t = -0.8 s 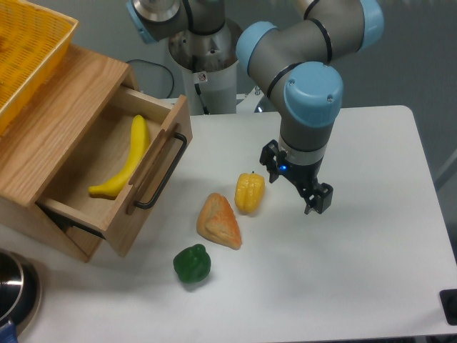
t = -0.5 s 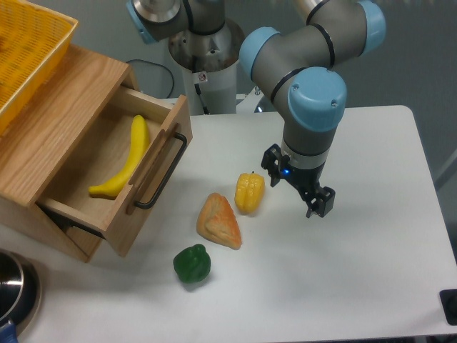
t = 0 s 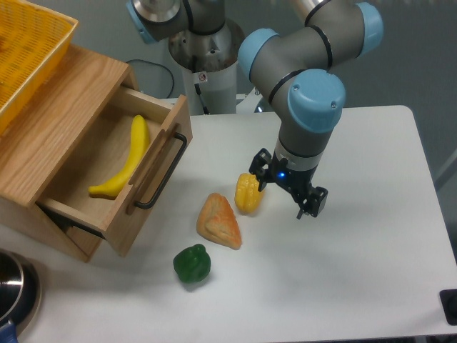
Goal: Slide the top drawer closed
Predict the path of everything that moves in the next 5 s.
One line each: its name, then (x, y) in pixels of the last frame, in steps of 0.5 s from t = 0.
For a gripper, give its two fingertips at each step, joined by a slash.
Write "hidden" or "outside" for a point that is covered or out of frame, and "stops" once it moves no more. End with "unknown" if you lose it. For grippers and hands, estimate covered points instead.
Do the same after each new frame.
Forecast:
wooden drawer with black handle: (120, 169) (120, 169) (120, 169) (120, 169) (120, 169) (120, 169) (120, 169) (117, 168) (110, 166) (104, 163) (99, 161)
gripper: (298, 214)/(262, 189) (280, 219)/(240, 200) (221, 228)/(180, 210) (182, 207)/(170, 200) (178, 196)/(178, 196) (179, 181)/(179, 181) (174, 182)/(174, 182) (166, 181)/(166, 181) (154, 174)/(154, 174) (139, 172)/(139, 172) (128, 167)/(128, 167)

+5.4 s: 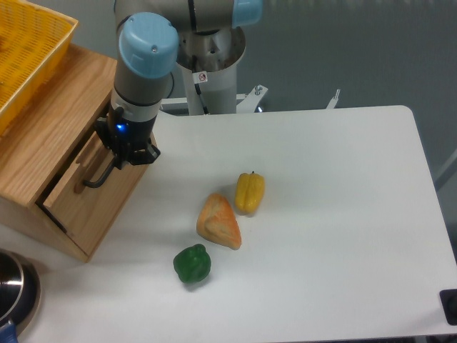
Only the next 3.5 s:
wooden drawer with black handle: (95, 159) (92, 157) (90, 155) (87, 153) stops
gripper: (120, 166)/(120, 166) (112, 162)/(112, 162) (107, 160)/(107, 160) (100, 158)/(100, 158) (101, 161)/(101, 161) (161, 178)/(146, 171) (248, 197)/(204, 183) (297, 201)/(256, 184)

